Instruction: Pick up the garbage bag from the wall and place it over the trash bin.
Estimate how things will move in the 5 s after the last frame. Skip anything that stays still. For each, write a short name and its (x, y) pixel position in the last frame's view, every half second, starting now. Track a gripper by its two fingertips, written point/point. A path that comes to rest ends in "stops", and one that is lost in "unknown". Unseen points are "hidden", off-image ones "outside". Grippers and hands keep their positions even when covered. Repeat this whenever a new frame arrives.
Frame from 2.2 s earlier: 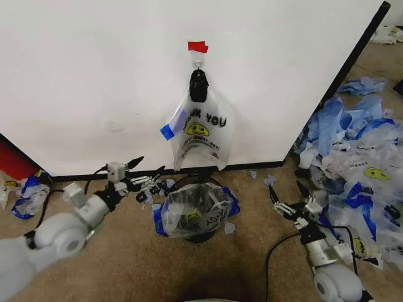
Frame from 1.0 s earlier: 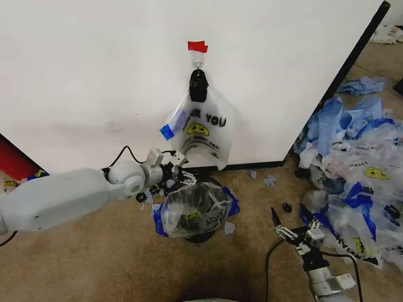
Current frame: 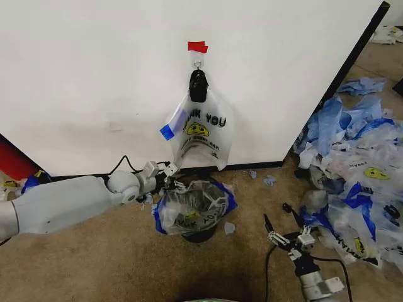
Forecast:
black mesh trash bin: (196, 208) (196, 207) (197, 207) (197, 206) (178, 204) (181, 204) (183, 205) (184, 206) (185, 210) stops
clear smiley plastic bag with blue tape: (195, 208) (196, 208) (197, 209) (198, 209) (180, 210) (185, 209) (187, 206) (188, 206) (188, 209) stops
robot's left gripper: (182, 172)/(193, 185) (185, 173)/(189, 178) (185, 181)/(186, 182) (183, 178)/(183, 178) (155, 185)/(155, 185) (155, 187)/(156, 187) (158, 185)/(158, 184) (152, 194)/(153, 194) (156, 208)/(156, 207) (155, 206)/(156, 206) (144, 210)/(154, 202)
robot's right gripper: (291, 210)/(268, 215) (290, 211)/(266, 216) (290, 210)/(266, 215) (285, 207)/(262, 213) (275, 208)/(253, 214) (278, 210)/(255, 216) (276, 211)/(253, 217) (276, 210)/(254, 217) (276, 211)/(254, 217) (277, 213)/(254, 219) (278, 209)/(256, 215)

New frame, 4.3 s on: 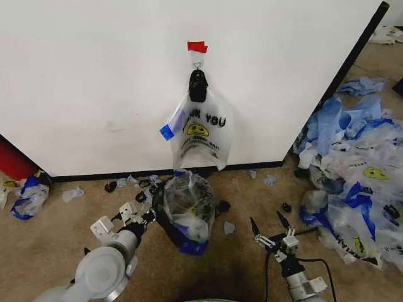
black mesh trash bin: (185, 211) (185, 211) (184, 211) (184, 211) (184, 211) (184, 211) (184, 211) (184, 211) (185, 211) (189, 205) (192, 198)
clear smiley plastic bag with blue tape: (188, 211) (188, 211) (188, 212) (188, 213) (188, 213) (188, 213) (188, 213) (188, 213) (190, 213) (194, 207) (198, 198)
robot's left gripper: (156, 205)/(157, 205) (154, 210)/(160, 205) (122, 187)/(141, 178) (115, 166)/(139, 167) (108, 174)/(132, 175) (108, 179)/(132, 179) (110, 181)/(133, 182) (112, 185)/(135, 186) (114, 186)/(137, 187) (114, 184)/(137, 186) (113, 175)/(136, 177)
robot's right gripper: (277, 212)/(254, 218) (277, 211)/(254, 217) (279, 190)/(259, 192) (253, 179)/(233, 173) (228, 191)/(205, 187) (223, 196)/(200, 194) (220, 203)/(197, 201) (218, 207)/(196, 205) (214, 208)/(204, 207) (210, 203)/(210, 203) (221, 183)/(221, 183)

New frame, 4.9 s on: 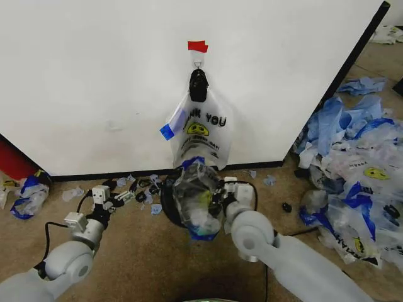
black mesh trash bin: (191, 198) (193, 198) (195, 197) (195, 197) (188, 201) (182, 204) (180, 206) (182, 207) (185, 207) stops
clear smiley plastic bag with blue tape: (198, 198) (200, 198) (201, 197) (202, 197) (196, 201) (189, 205) (188, 207) (190, 208) (192, 209) stops
robot's left gripper: (113, 180)/(136, 182) (130, 160)/(152, 164) (167, 155)/(188, 159) (170, 161)/(192, 169) (155, 163)/(177, 172) (147, 165)/(168, 173) (140, 170)/(162, 177) (150, 161)/(169, 164) (149, 167)/(168, 172) (156, 175)/(174, 179) (162, 175)/(169, 177)
robot's right gripper: (216, 189)/(216, 189) (228, 178)/(228, 178) (234, 166)/(234, 166) (215, 176)/(214, 176) (207, 179)/(207, 179) (204, 183)/(203, 183) (203, 185)/(203, 185) (204, 186)/(204, 186) (207, 186)/(207, 187) stops

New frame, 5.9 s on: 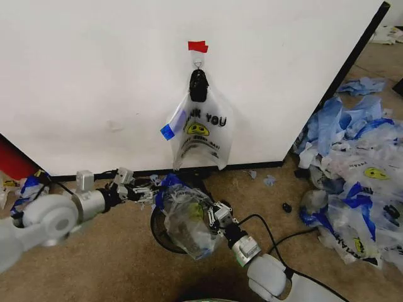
black mesh trash bin: (183, 213) (183, 214) (183, 215) (182, 216) (183, 214) (185, 213) (186, 214) (191, 210) (197, 206) (199, 199) (202, 192)
clear smiley plastic bag with blue tape: (190, 216) (189, 218) (190, 219) (189, 220) (189, 219) (189, 218) (186, 217) (191, 213) (197, 208) (198, 202) (200, 196)
robot's left gripper: (150, 180)/(164, 186) (152, 178)/(169, 185) (157, 179)/(173, 185) (160, 185)/(171, 189) (162, 188)/(163, 188) (153, 194)/(153, 194) (145, 186)/(145, 186) (147, 190)/(147, 190) (150, 186)/(150, 186) (150, 186)/(150, 186) (151, 183)/(155, 184)
robot's right gripper: (204, 195)/(203, 195) (203, 196)/(203, 196) (204, 198)/(204, 198) (204, 199)/(204, 199) (204, 199)/(204, 199) (206, 195)/(206, 195) (202, 196)/(202, 196) (215, 186)/(215, 186) (222, 180)/(222, 180) (224, 177)/(224, 177) (227, 176)/(226, 176)

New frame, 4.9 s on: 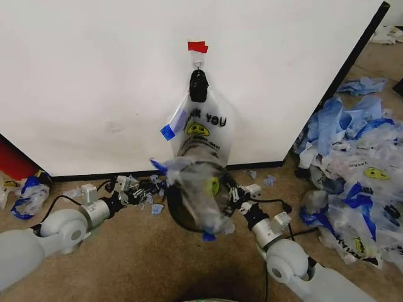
black mesh trash bin: (201, 192) (206, 190) (213, 188) (211, 185) (205, 185) (199, 188) (199, 189) (198, 190) (197, 189) (198, 187) (205, 179)
clear smiley plastic bag with blue tape: (199, 196) (204, 195) (211, 194) (210, 192) (204, 190) (198, 191) (198, 192) (197, 192) (197, 192) (197, 192) (203, 187)
robot's left gripper: (152, 184)/(155, 185) (136, 175)/(150, 180) (149, 165)/(170, 171) (174, 185)/(196, 188) (174, 196)/(194, 198) (171, 195)/(192, 197) (172, 200)/(192, 201) (178, 199)/(193, 200) (182, 200)/(186, 200) (184, 200)/(184, 200) (178, 192)/(178, 192)
robot's right gripper: (227, 175)/(227, 175) (228, 176)/(228, 176) (243, 183)/(243, 183) (238, 179)/(238, 179) (232, 177)/(232, 177) (225, 178)/(225, 178) (224, 178)/(224, 178) (225, 178)/(225, 178) (223, 179)/(223, 179) (223, 178)/(223, 178) (231, 175)/(231, 175)

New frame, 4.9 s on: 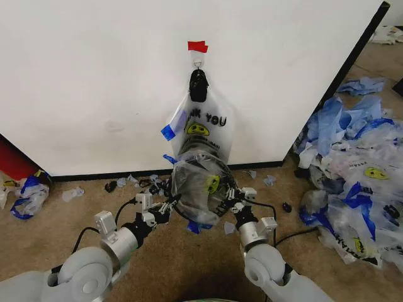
black mesh trash bin: (203, 181) (208, 174) (213, 173) (209, 177) (210, 178) (219, 173) (223, 168) stops
clear smiley plastic bag with blue tape: (201, 189) (205, 184) (208, 180) (206, 183) (206, 185) (215, 178) (217, 173) stops
robot's left gripper: (180, 195)/(180, 195) (173, 190)/(173, 190) (170, 190)/(170, 190) (172, 196)/(172, 196) (172, 195)/(174, 195) (163, 201)/(177, 202) (173, 211)/(191, 212) (184, 204)/(200, 204) (189, 201)/(204, 201) (197, 202)/(207, 201) (201, 202)/(203, 202)
robot's right gripper: (229, 176)/(228, 176) (237, 172)/(237, 172) (242, 167)/(242, 167) (239, 171)/(239, 171) (237, 174)/(237, 174) (248, 173)/(248, 173) (252, 174)/(252, 174) (249, 177)/(249, 176) stops

